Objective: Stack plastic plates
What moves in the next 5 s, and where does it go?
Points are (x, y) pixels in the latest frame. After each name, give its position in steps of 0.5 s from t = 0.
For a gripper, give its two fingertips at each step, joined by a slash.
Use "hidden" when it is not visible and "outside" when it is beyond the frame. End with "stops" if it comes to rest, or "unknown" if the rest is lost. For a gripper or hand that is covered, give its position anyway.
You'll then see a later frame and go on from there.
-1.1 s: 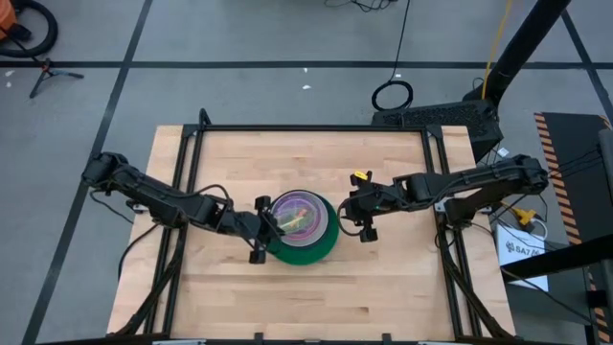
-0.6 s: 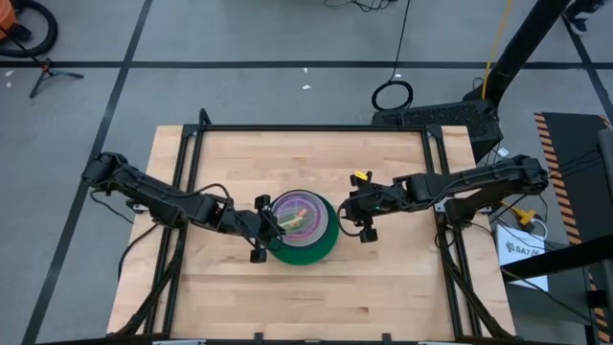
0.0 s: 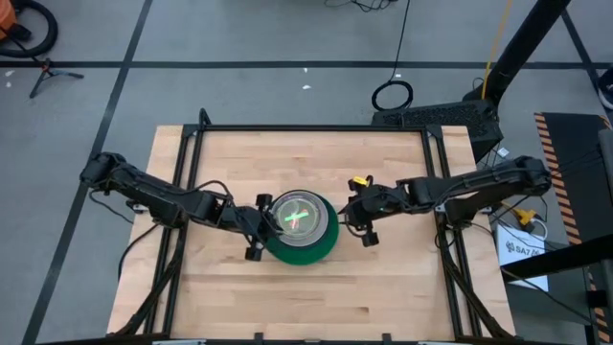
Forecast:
robot's left gripper: (284, 231)/(283, 234) (273, 224)/(272, 228) (249, 199)/(249, 203) (240, 203)/(239, 207) (240, 199)/(240, 203) (241, 191)/(241, 195) stops
robot's right gripper: (340, 222)/(338, 215) (356, 220)/(355, 212) (376, 215)/(375, 207) (390, 210)/(389, 203) (386, 207)/(386, 199) (384, 193)/(386, 187) stops

